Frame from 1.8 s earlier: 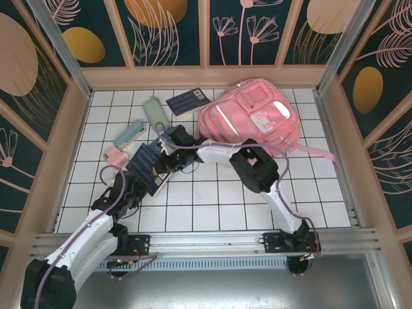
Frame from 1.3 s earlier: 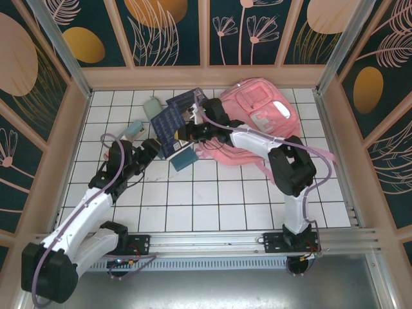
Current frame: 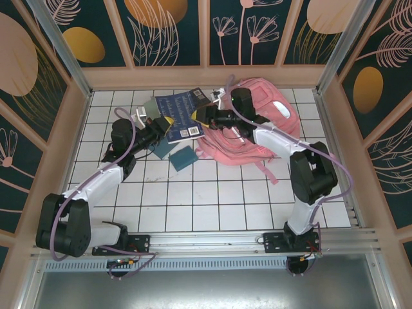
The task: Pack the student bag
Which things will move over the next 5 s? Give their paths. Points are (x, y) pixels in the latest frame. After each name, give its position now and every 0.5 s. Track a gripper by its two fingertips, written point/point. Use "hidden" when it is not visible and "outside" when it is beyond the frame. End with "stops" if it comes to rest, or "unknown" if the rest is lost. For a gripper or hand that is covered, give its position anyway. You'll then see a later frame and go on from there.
pink backpack: (249, 120) (249, 120) (248, 120) (244, 119) (241, 119) (237, 120) (234, 120) (233, 120) (237, 123) (242, 127) (245, 128)
navy book with two white codes: (180, 117) (178, 121) (177, 125) (180, 125) (191, 123) (216, 119) hidden (243, 127) hidden hidden hidden
small teal wallet: (183, 158) (183, 158) (183, 158) (183, 158) (182, 159) (180, 160) (180, 161) (180, 161) (180, 164) stops
robot's left gripper: (172, 122)/(172, 121) (170, 127)/(170, 126) (169, 128)/(169, 127) (170, 130)/(171, 129) (181, 122)/(182, 121) (218, 116)/(219, 115) (239, 121)/(240, 120) (237, 126)/(245, 120) (216, 127)/(228, 120) (182, 116)/(195, 109) (176, 111)/(183, 108)
robot's right gripper: (192, 117)/(196, 120) (217, 126)/(226, 125) (223, 134)/(227, 133) (226, 124)/(226, 124) (233, 98)/(233, 98) (232, 95)/(232, 95) (232, 94)/(232, 94) (237, 95)/(237, 95) (237, 100)/(238, 100) (237, 114)/(237, 114) (228, 116)/(235, 120)

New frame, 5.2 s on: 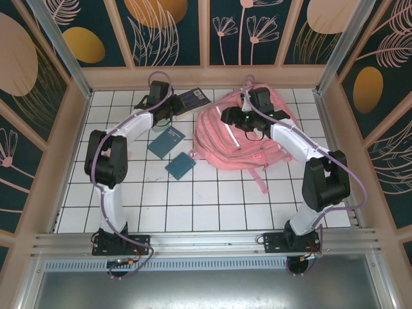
pink backpack: (245, 127) (246, 126) (246, 126) (246, 126) (247, 126) (249, 126) (252, 125) (254, 125) stops
thick dark navy book: (189, 104) (189, 104) (182, 113) (176, 134) (174, 135) (174, 136) (176, 142) (176, 142) (177, 141) (179, 138) (178, 133)
pale green pencil case: (156, 115) (156, 115) (153, 118) (141, 131) stops
thin teal notebook: (166, 142) (166, 142) (165, 144) (154, 165) (154, 165) (154, 168) (153, 176) stops
small teal wallet: (180, 166) (180, 166) (180, 166) (182, 167) (182, 167) (183, 168) (187, 173) stops
robot's left gripper: (178, 106)/(180, 105) (180, 104)/(181, 103) (174, 120)/(174, 120) (173, 145)/(173, 145) (164, 129)/(165, 129) (164, 140)/(165, 139) (162, 149)/(164, 147) (159, 148)/(166, 144) (162, 147)/(166, 144) (176, 145)/(179, 142) (174, 146)/(175, 145)
robot's right gripper: (223, 118)/(233, 122) (208, 122)/(227, 128) (199, 128)/(218, 132) (191, 132)/(202, 135) (178, 140)/(188, 142) (177, 141)/(187, 143) (183, 140)/(193, 142) (185, 144)/(194, 145) (187, 144)/(192, 145) (189, 143)/(193, 144) (186, 141)/(195, 142)

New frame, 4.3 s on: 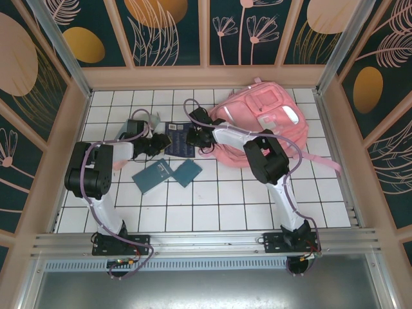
pink backpack: (257, 124) (256, 124) (256, 124) (255, 124) (255, 124) (249, 121) (243, 118) (241, 116) (241, 116) (240, 117) (240, 122)
thick dark navy book: (180, 140) (179, 135) (178, 130) (177, 126) (176, 122) (184, 117) hidden hidden hidden hidden hidden
robot's left gripper: (167, 146)/(171, 142) (175, 147)/(176, 146) (173, 138)/(174, 137) (172, 134)/(174, 133) (172, 132)/(173, 131) (175, 123)/(176, 122) (203, 122)/(204, 121) (240, 121)/(241, 120) (245, 122)/(250, 119) (229, 123)/(241, 117) (187, 126)/(201, 120)
robot's right gripper: (190, 143)/(195, 144) (187, 142)/(193, 143) (195, 126)/(207, 126) (221, 134)/(232, 132) (229, 134)/(229, 134) (224, 109)/(224, 109) (235, 93)/(236, 93) (235, 91)/(235, 91) (238, 89)/(239, 89) (238, 92)/(238, 92) (232, 107)/(233, 107)

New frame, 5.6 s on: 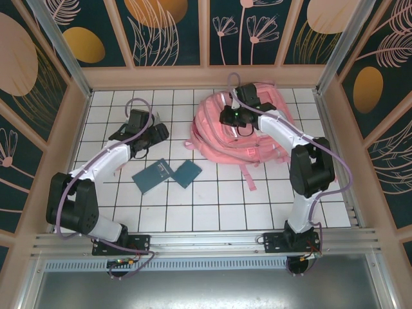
pale green pencil case: (143, 131) (145, 130) (148, 130) (150, 129) (152, 129) (153, 129) (172, 118) (203, 120) (214, 124) (222, 128) (223, 131)
robot's left gripper: (146, 140)/(163, 132) (131, 138)/(148, 131) (140, 136)/(154, 129) (133, 132)/(153, 125) (140, 138)/(158, 134) (145, 137)/(158, 135) (168, 127)/(179, 123) (204, 129)/(214, 124) (224, 135)/(236, 128) (218, 133)/(235, 125) (193, 135)/(212, 127)
robot's right gripper: (221, 119)/(222, 119) (221, 119)/(221, 119) (220, 119)/(221, 119) (220, 119)/(221, 119) (220, 119)/(220, 119) (220, 117)/(220, 117) (230, 102)/(230, 103) (231, 101)/(232, 101) (232, 103)/(233, 103) (233, 102)/(233, 103) (231, 106)/(232, 107)

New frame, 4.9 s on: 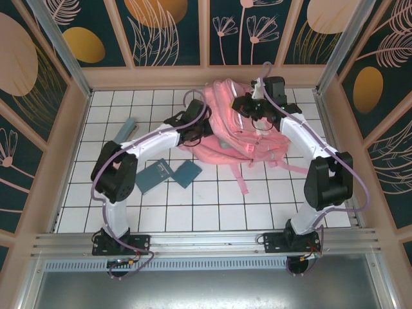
thin teal notebook: (153, 176) (153, 176) (153, 176) (154, 176) (154, 176) (155, 175) (158, 171) (159, 168) (155, 170) (153, 165) (152, 157)
robot's left gripper: (201, 132)/(220, 124) (160, 144)/(180, 134) (134, 171)/(154, 159) (129, 189)/(145, 176) (136, 193)/(149, 182) (140, 189)/(151, 179) (146, 182)/(154, 173) (149, 180)/(154, 172) (152, 171)/(155, 164) (150, 173)/(152, 171) (149, 160)/(151, 157)
robot's right gripper: (232, 105)/(232, 105) (221, 109)/(226, 111) (188, 132)/(191, 132) (168, 168)/(171, 168) (164, 166)/(170, 165) (163, 168)/(168, 167) (168, 161)/(172, 161) (170, 159)/(175, 159) (165, 164)/(170, 164) (168, 164)/(173, 163) (184, 118)/(193, 117)

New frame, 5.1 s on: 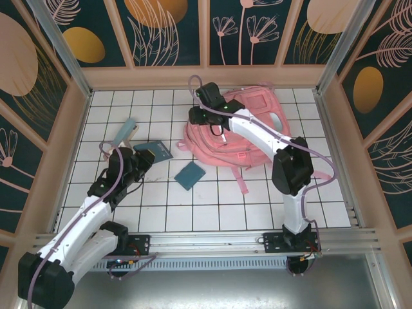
pink backpack: (237, 127) (237, 127) (237, 126) (236, 123) (236, 121) (236, 119) (236, 118) (234, 122) stops
thin teal notebook: (153, 153) (156, 146) (158, 143) hidden hidden hidden hidden hidden hidden hidden hidden
robot's left gripper: (149, 156)/(151, 154) (152, 149)/(154, 147) (157, 144)/(159, 142) (174, 132)/(176, 130) (207, 122)/(208, 120) (236, 120)/(238, 119) (231, 125)/(243, 119) (206, 132)/(220, 127) (183, 150)/(196, 148) (182, 172)/(193, 171) (178, 169)/(190, 169)
robot's right gripper: (193, 117)/(203, 116) (204, 128)/(210, 127) (209, 124)/(209, 124) (222, 98)/(223, 98) (233, 94)/(233, 94) (235, 91)/(235, 91) (237, 92)/(238, 92) (234, 98)/(234, 98) (231, 101)/(231, 101) (228, 104)/(228, 104) (227, 105)/(227, 105)

